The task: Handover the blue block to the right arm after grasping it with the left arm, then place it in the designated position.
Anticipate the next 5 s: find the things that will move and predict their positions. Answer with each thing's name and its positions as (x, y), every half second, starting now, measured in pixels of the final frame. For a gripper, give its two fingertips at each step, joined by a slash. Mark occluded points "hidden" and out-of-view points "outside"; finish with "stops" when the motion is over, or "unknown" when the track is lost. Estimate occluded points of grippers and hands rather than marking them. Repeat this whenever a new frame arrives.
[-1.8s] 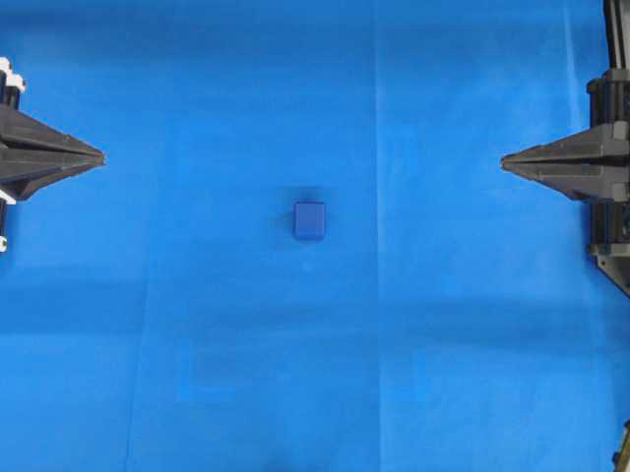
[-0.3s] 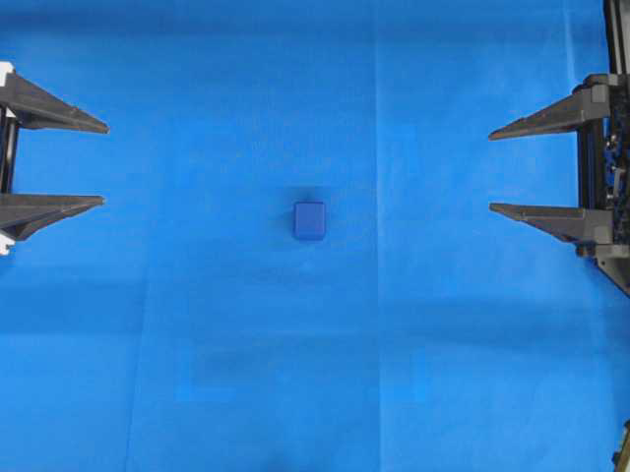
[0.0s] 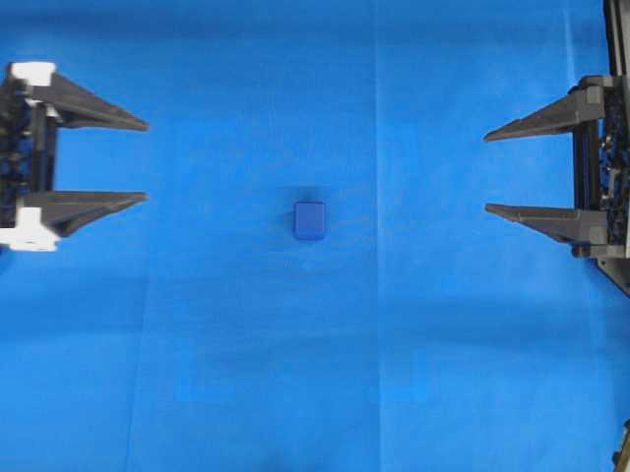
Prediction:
left gripper: (149, 127)/(148, 197) (261, 131)/(262, 199) (320, 138)/(322, 201) (334, 155)/(336, 216) (320, 170)/(322, 230) (315, 174)/(317, 233) (315, 174)/(318, 233) (316, 177)/(319, 234) (316, 185)/(318, 239) (314, 195)/(316, 244) (314, 196)/(316, 242)
right gripper: (483, 138)/(485, 207) (480, 138)/(481, 206) (480, 138)/(481, 206) (478, 139)/(479, 208) (476, 141)/(476, 209) (474, 142)/(474, 209) (474, 142)/(474, 209) (473, 141)/(474, 209) (471, 140)/(472, 207) (466, 140)/(466, 207) (465, 140)/(466, 207)

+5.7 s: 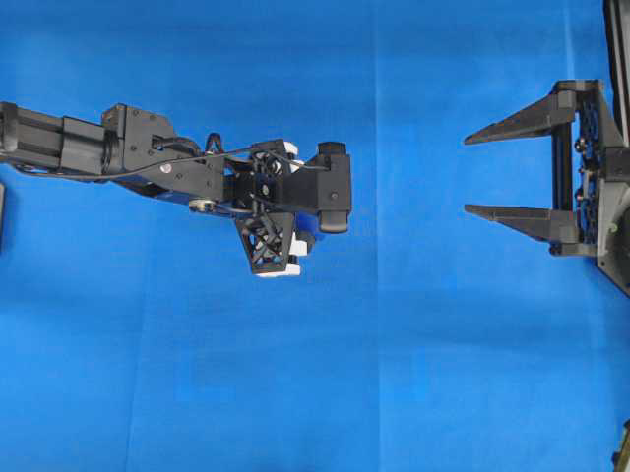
blue block: (309, 220) (306, 221) (297, 207) (285, 187) (285, 187) (285, 187) (285, 187) (285, 187) (284, 182) (281, 169) (281, 168)
left gripper: (313, 198)/(315, 241) (308, 203)/(310, 240) (302, 187)/(306, 227) (289, 162)/(294, 210) (289, 162)/(294, 211) (289, 162)/(294, 211) (288, 162)/(293, 211) (289, 162)/(294, 211) (289, 156)/(294, 208) (285, 140)/(294, 198) (284, 139)/(294, 198)

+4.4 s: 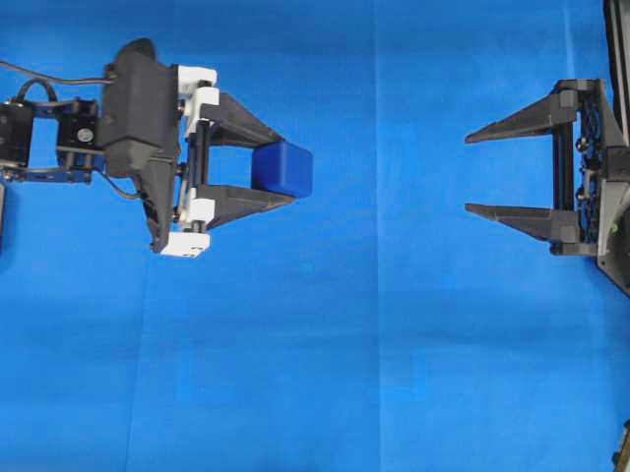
right gripper: (465, 140)/(465, 206) (465, 138)/(463, 206) (465, 145)/(459, 199) (464, 160)/(454, 188) (461, 161)/(453, 189) (461, 161)/(453, 189) (461, 161)/(453, 189) (430, 160)/(427, 188) (348, 158)/(355, 187) (261, 161)/(280, 189) (247, 164)/(269, 188)

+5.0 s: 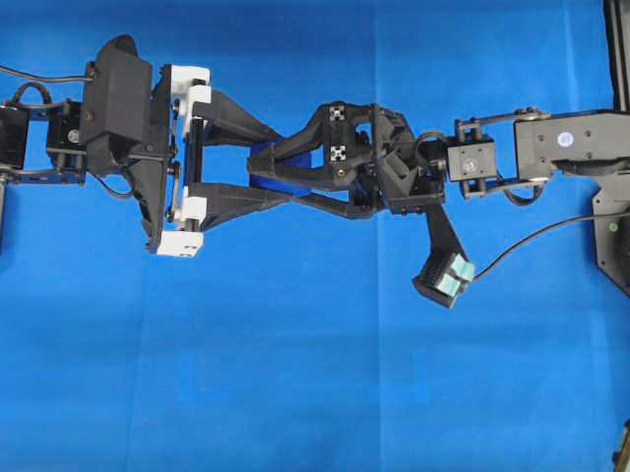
blue block: (280, 167) (279, 162) (279, 158) (288, 155) (331, 154) (364, 159) (397, 164) (404, 159) (408, 155) stops
left gripper: (282, 138)/(292, 197) (282, 133)/(292, 192) (282, 128)/(292, 198) (284, 127)/(290, 199) (278, 131)/(278, 198) (264, 130)/(264, 197) (250, 130)/(250, 197) stops
right gripper: (247, 164)/(269, 188) (246, 162)/(264, 180) (245, 157)/(263, 176) (254, 154)/(272, 173) (300, 150)/(313, 172) (333, 145)/(346, 178) (366, 141)/(378, 184) (373, 134)/(379, 190) (379, 131)/(382, 188) stops

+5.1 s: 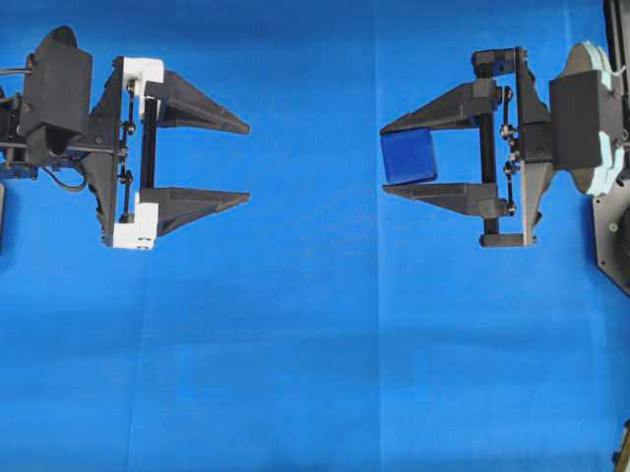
blue block: (408, 155) (413, 161) (431, 171) (436, 174) (436, 174) (428, 177) (396, 190) (350, 205) (329, 207) (308, 208) (316, 210)
right gripper: (379, 131)/(382, 188) (385, 138)/(387, 192) (403, 150)/(405, 200) (408, 153)/(411, 203) (408, 153)/(411, 203) (402, 157)/(403, 205) (372, 171)/(373, 216) (329, 187)/(330, 229) (309, 189)/(309, 229) (290, 190)/(288, 228) (287, 190)/(284, 231)

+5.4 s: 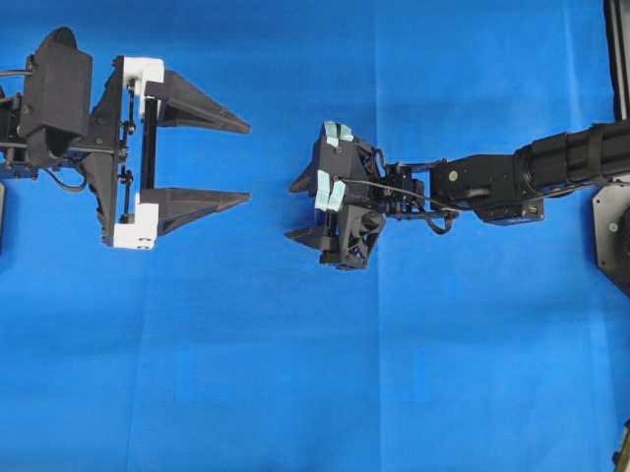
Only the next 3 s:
right gripper: (288, 189)/(285, 234) (305, 173)/(301, 223) (338, 155)/(334, 209) (375, 136)/(372, 195) (387, 121)/(386, 186) (381, 117)/(382, 186) (378, 122)/(380, 191)

